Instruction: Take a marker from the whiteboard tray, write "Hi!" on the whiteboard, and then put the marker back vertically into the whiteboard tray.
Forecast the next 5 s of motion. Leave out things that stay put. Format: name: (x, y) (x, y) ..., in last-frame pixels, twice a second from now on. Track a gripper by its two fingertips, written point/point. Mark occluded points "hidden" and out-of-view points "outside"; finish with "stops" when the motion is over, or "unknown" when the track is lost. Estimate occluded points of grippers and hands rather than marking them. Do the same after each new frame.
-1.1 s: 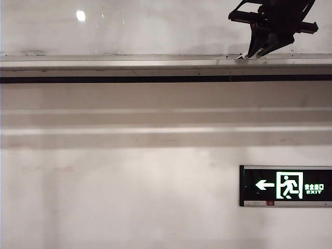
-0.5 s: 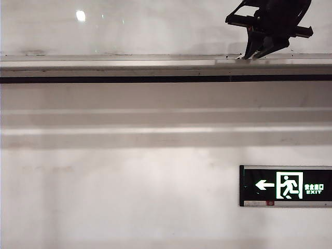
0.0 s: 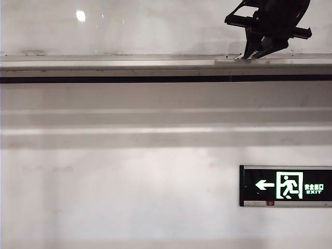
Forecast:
white marker with black end: (253, 52) (250, 51) (248, 50) (243, 51) (238, 51) stops
robot's right gripper: (247, 57)/(252, 57) (242, 55)/(256, 58) (238, 48)/(254, 51) (236, 43)/(252, 47) (235, 38)/(251, 42) (239, 8)/(254, 12) outside outside outside outside outside

